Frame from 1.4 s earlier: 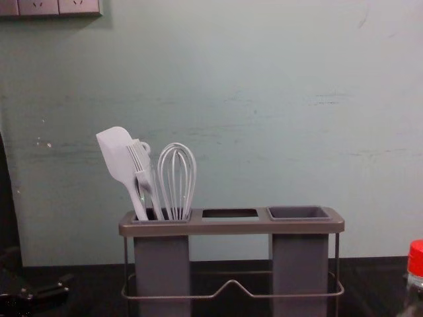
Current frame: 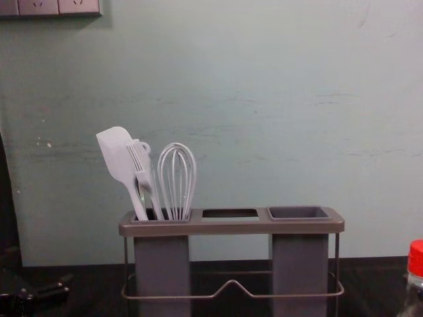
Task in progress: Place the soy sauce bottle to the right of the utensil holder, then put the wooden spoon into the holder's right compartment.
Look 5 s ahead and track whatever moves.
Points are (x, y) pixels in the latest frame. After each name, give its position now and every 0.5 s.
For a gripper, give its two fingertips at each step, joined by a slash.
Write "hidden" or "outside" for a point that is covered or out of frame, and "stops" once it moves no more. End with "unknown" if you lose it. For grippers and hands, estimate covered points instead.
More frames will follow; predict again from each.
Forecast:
soy sauce bottle with red cap: (416, 281) (416, 281) (416, 281) (416, 281) (417, 281) (417, 281) (414, 272) (405, 263) (379, 262) (372, 263) (363, 264)
robot's right gripper: (409, 282)/outside outside outside (405, 286)/outside (387, 273)/outside (405, 266)/outside (406, 234)/outside (392, 213)/(409, 207) (365, 212)/(382, 207) (358, 216)/(374, 211) (358, 201)/(391, 193)

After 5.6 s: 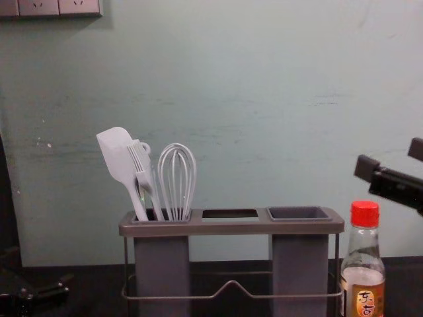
robot's right gripper: (359, 167)/(410, 147) (296, 261)/(348, 227) (273, 312)/(325, 272) (274, 309)/(326, 269) outside outside outside outside outside outside (250, 303)/(290, 270)

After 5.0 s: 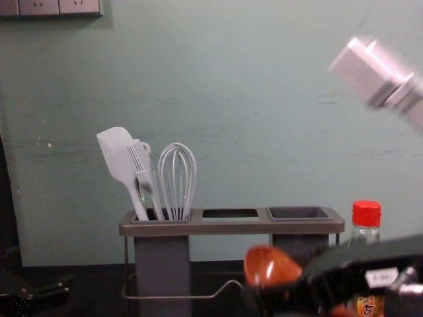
wooden spoon: (297, 287) (336, 211) (367, 151) (366, 151) (366, 151) (334, 149) (310, 142) (299, 133) (288, 123) (288, 146) (284, 169)
robot's right gripper: (250, 303)/(290, 270) (282, 130)/(330, 117) (302, 95)/(349, 92) (302, 93)/(349, 91) (302, 92)/(349, 89) (280, 96)/(326, 95) (244, 72)/(285, 72) (234, 56)/(274, 57) (246, 58)/(284, 63) (256, 85)/(292, 94) (259, 110)/(292, 119)

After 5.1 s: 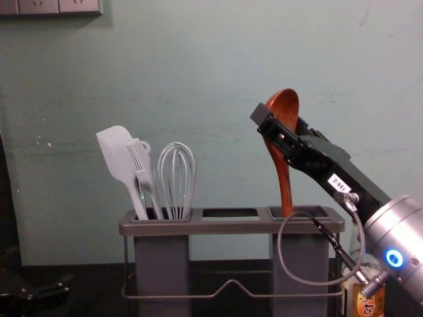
wooden spoon: (284, 173) (285, 185) (285, 193) (286, 200) (282, 217) (281, 221) stops
robot's right gripper: (258, 113)/(292, 122) (262, 124)/(296, 133) (265, 134)/(298, 143) (268, 137)/(301, 146) (266, 137)/(305, 147) (289, 65)/(334, 76) (386, 44)/outside (402, 153)/outside (394, 220)/outside (390, 243)/outside (391, 245)/outside

